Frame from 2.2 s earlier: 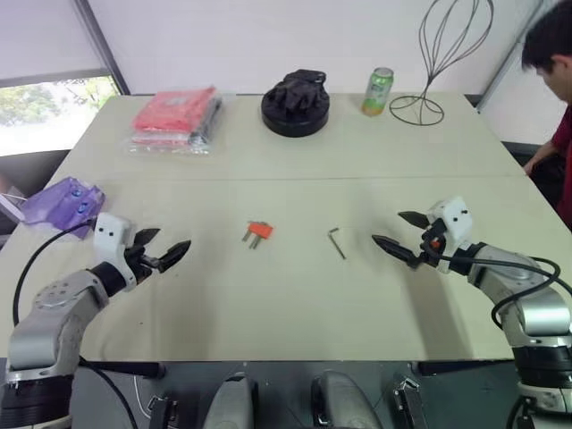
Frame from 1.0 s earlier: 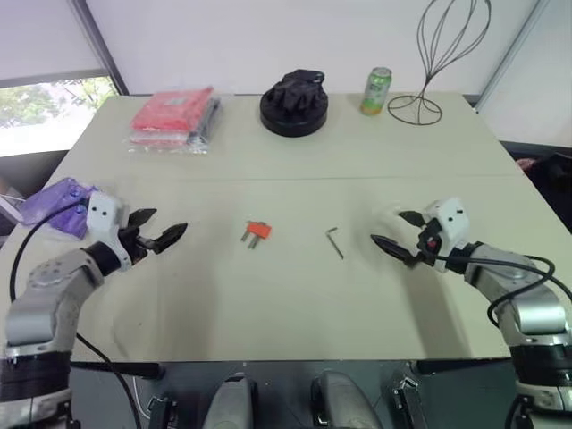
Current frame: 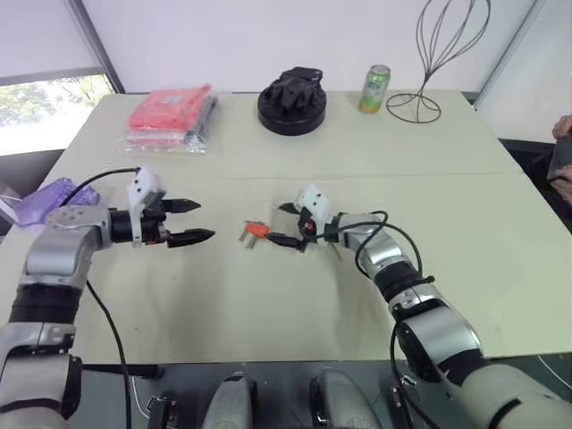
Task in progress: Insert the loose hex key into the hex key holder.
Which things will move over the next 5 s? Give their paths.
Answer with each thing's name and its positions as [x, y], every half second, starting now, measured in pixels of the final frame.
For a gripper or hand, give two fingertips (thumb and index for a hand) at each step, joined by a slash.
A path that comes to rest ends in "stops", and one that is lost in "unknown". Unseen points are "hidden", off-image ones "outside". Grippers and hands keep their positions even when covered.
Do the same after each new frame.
orange hex key holder: [258, 231] [265, 214] [273, 191] [282, 169] [282, 159] [285, 157] [290, 156] [293, 158] [285, 172] [274, 195] [275, 200]
left gripper: [201, 206]/[215, 232] [208, 210]/[222, 237] [218, 209]/[232, 236] [228, 208]/[242, 235] [265, 176]/[283, 200] [285, 149]/[305, 171] [291, 146]/[304, 162] [294, 150]/[301, 157] [285, 165]/[292, 173] [272, 187]/[279, 197] [272, 192]/[280, 203]
right gripper: [278, 207]/[264, 235] [277, 195]/[269, 221] [284, 175]/[282, 198] [290, 156]/[294, 174] [289, 146]/[295, 164] [292, 144]/[299, 163] [297, 142]/[302, 162] [300, 143]/[305, 163] [325, 156]/[323, 184] [353, 195]/[338, 226] [333, 226]/[321, 243]
hand on the left: [556, 173]/[551, 181] [544, 159]/[534, 168] [535, 149]/[524, 157] [525, 139]/[515, 146] [536, 132]/[511, 140] [542, 130]/[512, 140] [540, 131]/[515, 142] [548, 132]/[520, 144] [536, 130]/[514, 144] [521, 138]/[506, 143] [533, 159]/[514, 157]
hand on the right: [564, 132]/[555, 136] [560, 133]/[550, 137] [558, 135]/[549, 135] [555, 136]/[547, 133] [555, 130]/[550, 126] [555, 128]/[550, 123] [552, 128]/[546, 122] [550, 129]/[545, 123] [545, 132]/[535, 126] [544, 135]/[531, 124] outside

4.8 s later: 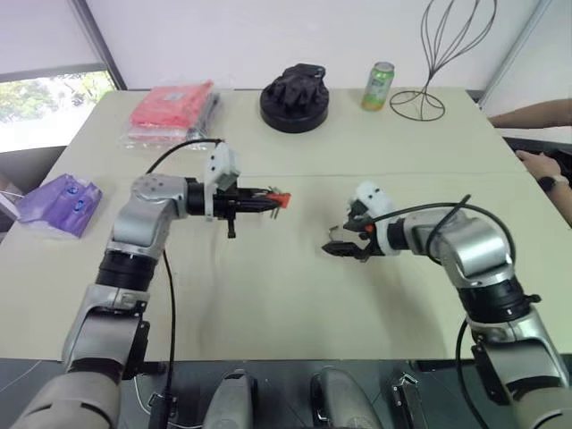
orange hex key holder: [277, 201] [272, 198] [266, 188] [277, 172] [288, 162] [293, 159] stops
silver L-shaped hex key: [335, 240] [327, 239] [331, 150] [321, 88] [310, 103] [305, 113] [307, 114] [307, 115] [309, 119] [312, 121] [312, 114]
left gripper: [274, 192]/[282, 204] [269, 191]/[278, 201] [266, 182]/[273, 190] [277, 164]/[285, 172] [287, 154]/[295, 162] [292, 152]/[300, 160] stops
right gripper: [342, 227]/[322, 248] [320, 224]/[320, 236] [328, 139]/[324, 145] [323, 72]/[317, 76] [313, 86]/[307, 90] [308, 97]/[302, 101] [309, 97]/[303, 100] [310, 99]/[304, 102] [312, 103]/[306, 106] [314, 105]/[308, 109] [314, 96]/[308, 99]
hand on the left: [539, 154]/[517, 153] [523, 167]/[510, 164] outside outside outside outside [521, 156]/[509, 154] [542, 161]/[518, 165] outside outside [509, 152]/[518, 166]

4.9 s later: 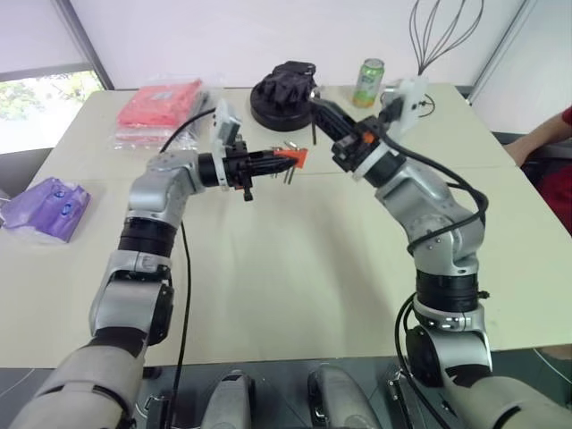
orange hex key holder: [290, 159] [297, 156] [297, 152] [298, 154] [298, 154] [297, 154] [296, 154] [304, 146] [308, 141] [308, 139] [306, 131]
silver L-shaped hex key: [314, 115] [309, 109] [311, 109] [314, 110] [315, 110] [323, 100] [331, 90] [326, 88] [325, 90] [327, 92] [324, 103]
left gripper: [290, 154]/[299, 161] [297, 150]/[306, 157] [297, 145]/[306, 152] [298, 147]/[307, 154] [298, 147]/[307, 154] [298, 147]/[307, 154] [297, 147]/[306, 154] [305, 139]/[315, 145] [309, 134]/[319, 140] [309, 133]/[319, 139] [307, 124]/[317, 129]
right gripper: [316, 98]/[309, 101] [311, 90]/[305, 94] [312, 90]/[306, 93] [315, 93]/[308, 95] [316, 92]/[310, 95] [324, 81]/[318, 84] [332, 70]/[326, 73] [328, 67]/[321, 70] [326, 69]/[320, 71] [328, 71]/[323, 72] [326, 81]/[320, 84]
hand on the left: [509, 152]/[518, 166] [509, 152]/[519, 167] [511, 154]/[525, 175] [518, 163]/[532, 185] [523, 169]/[536, 190] outside outside outside outside outside outside

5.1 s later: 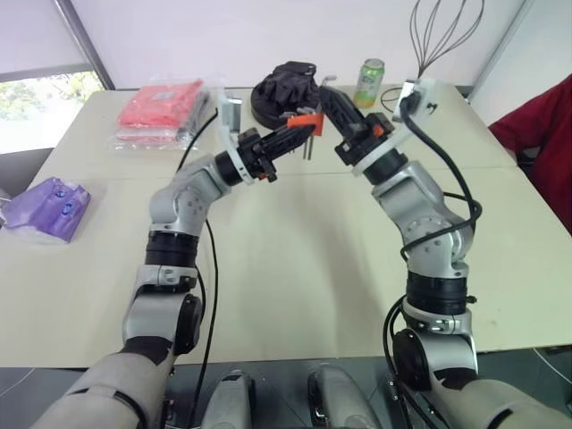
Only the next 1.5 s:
orange hex key holder: [305, 128] [304, 132] [282, 192] [263, 231]
silver L-shaped hex key: [323, 106] [317, 133] [292, 196] [270, 231]
left gripper: [307, 122]/[316, 126] [305, 126]/[315, 130] [283, 187]/[290, 191] [269, 219]/[274, 222]
right gripper: [325, 85]/[319, 88] [337, 95]/[311, 95] [353, 149]/[330, 164] [345, 153]/[322, 164]

